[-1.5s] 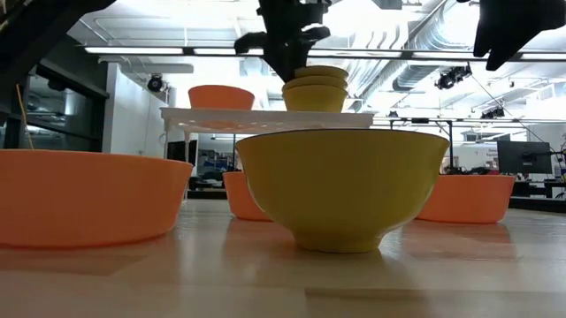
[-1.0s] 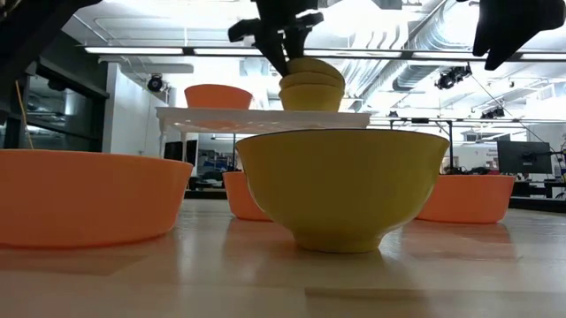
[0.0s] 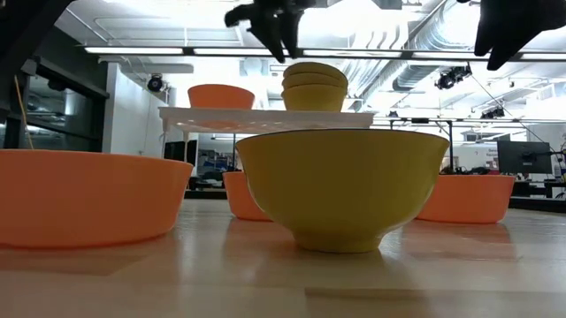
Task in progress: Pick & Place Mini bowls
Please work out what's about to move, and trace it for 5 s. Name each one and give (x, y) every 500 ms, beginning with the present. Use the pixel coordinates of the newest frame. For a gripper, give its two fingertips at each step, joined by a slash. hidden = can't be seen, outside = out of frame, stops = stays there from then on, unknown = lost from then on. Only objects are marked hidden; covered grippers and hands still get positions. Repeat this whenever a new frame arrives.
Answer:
orange mini bowl: (462, 199) (462, 199) (462, 199) (462, 199) (462, 199) (463, 199) (440, 140) (410, 66) (384, 6) (369, 1) (355, 0)
robot's left gripper: (290, 57)/(279, 61) (262, 26)/(253, 26) outside outside (240, 1)/(231, 4) outside outside outside outside outside outside
robot's right gripper: (478, 58)/(490, 69) (483, 86)/(500, 95) (485, 146)/(509, 154) (476, 175)/(505, 184) (480, 188)/(514, 197) (492, 196)/(508, 200) (493, 194)/(493, 194) (470, 116)/(470, 117) (403, 8)/(403, 8) outside outside

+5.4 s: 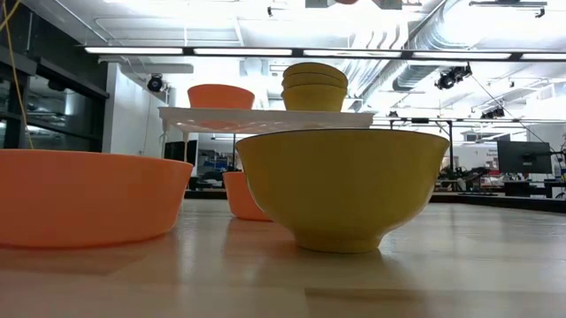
orange mini bowl: (347, 0) (339, 0) (334, 0) (319, 0) (314, 5) (276, 14) (230, 24) (219, 52) (221, 65) (219, 70) (219, 72)
robot's left gripper: outside outside outside outside (300, 2)/(307, 1) (274, 17)/(280, 17) (233, 47)/(235, 40) (222, 74)/(224, 67) (219, 87)/(221, 80) stops
robot's right gripper: outside outside outside outside outside outside (415, 9)/(422, 15) (425, 57)/(429, 62) (435, 74)/(438, 79) stops

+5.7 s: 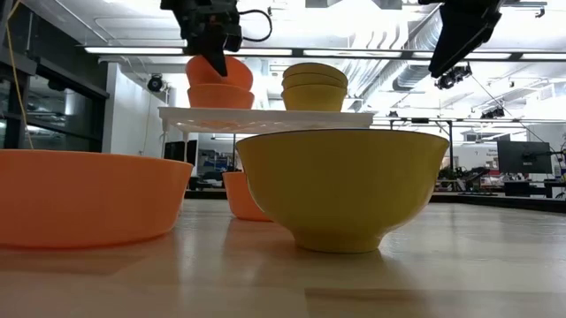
orange mini bowl: (219, 76) (218, 74) (218, 74) (222, 77) (222, 80) (222, 83) (222, 84) (222, 90) (218, 90) (214, 90) (210, 90)
orange mini bowl: (221, 100) (221, 100) (221, 100) (221, 100) (221, 100) (221, 100) (221, 100) (221, 100) (217, 100) (213, 99) (209, 99)
robot's left gripper: (220, 89)/(223, 77) (221, 86)/(223, 77) (221, 88)/(223, 79) (226, 87)/(228, 72) (226, 86)/(229, 70) (223, 91)/(225, 78) (224, 82)/(225, 71) (215, 70)/(211, 67) (222, 85)/(216, 86) (218, 86)/(216, 86) (216, 84)/(216, 84)

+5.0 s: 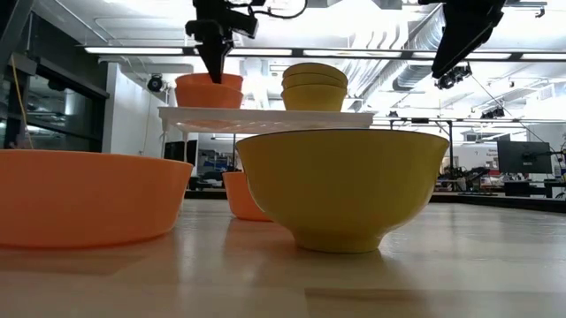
orange mini bowl: (210, 90) (220, 63) (219, 59) (215, 76) (220, 86) (225, 95) stops
orange mini bowl: (209, 99) (209, 99) (209, 99) (211, 99) (218, 100) (225, 101) stops
robot's left gripper: (216, 84)/(216, 84) (221, 58)/(221, 58) (216, 68)/(216, 68) (205, 85)/(205, 85) (207, 99)/(207, 99) (218, 100)/(218, 100) (219, 85)/(221, 80) (205, 63)/(205, 56) (142, 74)/(145, 66) (89, 127)/(91, 120) (80, 150)/(92, 146)
robot's right gripper: (434, 73)/(435, 78) (435, 73)/(436, 78) (436, 73)/(437, 78) (437, 73)/(438, 79) (437, 73)/(438, 79) (439, 73)/(440, 79) (443, 75)/(443, 81) (454, 72)/(457, 77) (465, 58)/(469, 65) stops

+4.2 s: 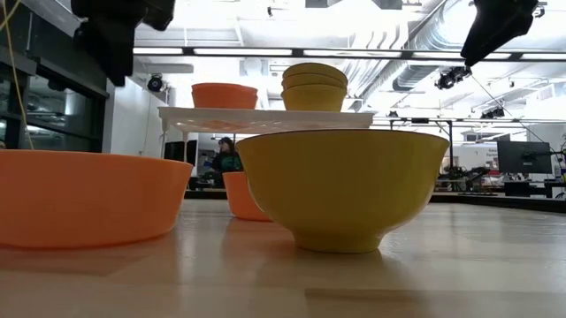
yellow mini bowl: hidden hidden hidden hidden hidden hidden (159, 102) (174, 38) (234, 7) (274, 14) (297, 27)
robot's left gripper: (122, 88)/(127, 79) (80, 147)/(88, 142) (77, 156)/(90, 154) (84, 182)/(97, 182) (89, 185)/(93, 185) (102, 180)/(103, 180) (137, 139)/(137, 139) (173, 64)/(173, 64) (238, 15)/(238, 15) (269, 27)/(269, 27) (287, 45)/(288, 45)
robot's right gripper: (464, 58)/(468, 65) (463, 58)/(468, 65) (463, 58)/(468, 65) (463, 57)/(469, 66) (462, 63)/(467, 70) (463, 65)/(468, 72) (463, 65)/(468, 72) (463, 65)/(467, 72) (462, 66)/(467, 73) (464, 67)/(471, 74) (479, 75)/(488, 79)

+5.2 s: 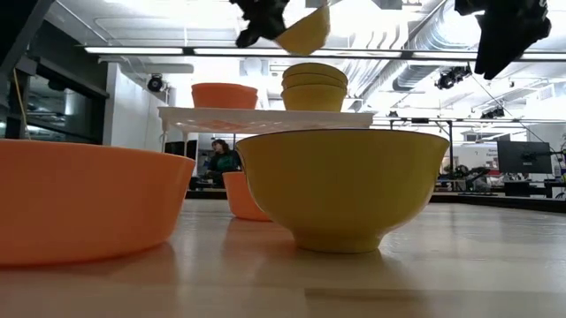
yellow mini bowl: (303, 31) (310, 32) (312, 36) (301, 49) (300, 55) (302, 66) (308, 78) stops
robot's left gripper: (288, 47)/(288, 47) (294, 49)/(294, 49) (293, 59)/(293, 59) (281, 66)/(282, 66) (280, 73)/(280, 73) (281, 83)/(282, 83) (283, 84)/(288, 81) (287, 80)/(292, 75) (270, 58)/(274, 55) (229, 13)/(231, 11) outside
robot's right gripper: (479, 75)/(487, 79) (476, 75)/(484, 78) (476, 75)/(485, 78) (475, 75)/(484, 78) (476, 75)/(484, 78) (476, 75)/(484, 78) (477, 75)/(486, 78) (478, 75)/(487, 79) (483, 72)/(491, 77) (498, 58)/(508, 70) (466, 57)/(483, 73)

